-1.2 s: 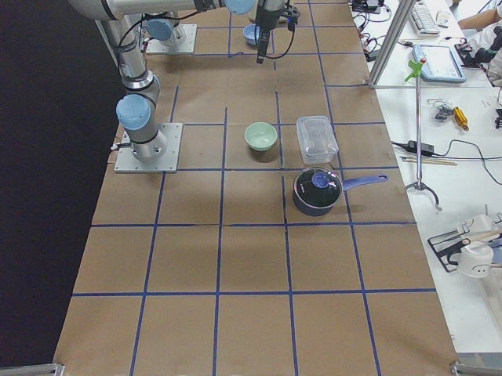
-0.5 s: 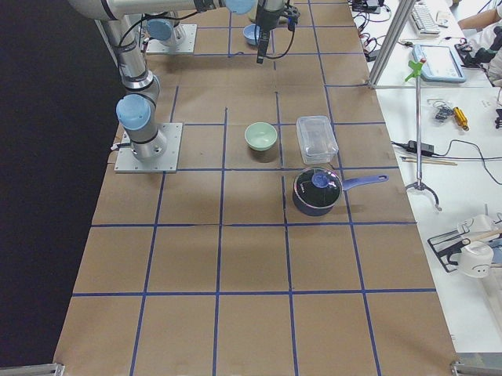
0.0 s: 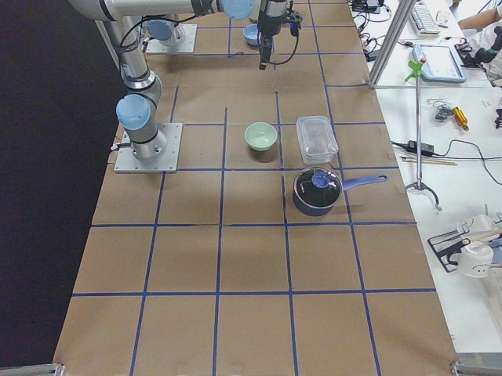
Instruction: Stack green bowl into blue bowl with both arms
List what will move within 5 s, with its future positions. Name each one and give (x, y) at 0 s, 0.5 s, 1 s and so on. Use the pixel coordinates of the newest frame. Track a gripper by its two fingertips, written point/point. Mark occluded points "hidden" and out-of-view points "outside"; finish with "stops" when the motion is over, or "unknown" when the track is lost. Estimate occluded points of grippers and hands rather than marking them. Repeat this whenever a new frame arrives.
green bowl: (260, 136) (260, 136) (260, 136) (260, 136) (260, 136) (260, 136) (261, 134) (267, 121) (273, 107) (277, 97) (279, 93)
blue bowl: (256, 34) hidden hidden hidden (257, 35) (262, 37) (267, 41) (271, 55) (275, 68) (277, 77) (277, 78)
left gripper (near arm): (262, 70)/(263, 66) (265, 99)/(266, 95) (266, 125)/(267, 120) (261, 140)/(263, 134) (258, 152)/(260, 145) (259, 150)/(260, 145) (261, 147)/(261, 144) (267, 133)/(268, 130) (274, 120)/(274, 117) (279, 110)/(279, 107) (280, 106)/(280, 102)
right gripper (far arm): outside outside (257, 22)/(257, 18) (258, 34)/(258, 29) (259, 43)/(260, 39) (263, 45)/(263, 41) (266, 48)/(266, 45) (269, 61)/(269, 58) (273, 74)/(273, 70) (274, 69)/(274, 66) (272, 38)/(272, 34)

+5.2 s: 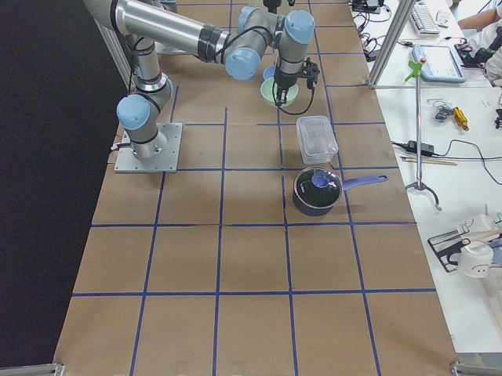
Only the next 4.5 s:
green bowl: (279, 92) (279, 81) (279, 70) (279, 62) (278, 67) (277, 73) stops
left gripper (near arm): (280, 104)/(280, 101) (279, 92)/(279, 89) (277, 79)/(278, 76) (276, 71)/(277, 68) (276, 75)/(277, 72) (276, 79)/(278, 75) (275, 77)/(277, 73) (273, 68)/(274, 64) (266, 65)/(267, 61) (257, 63)/(258, 60)

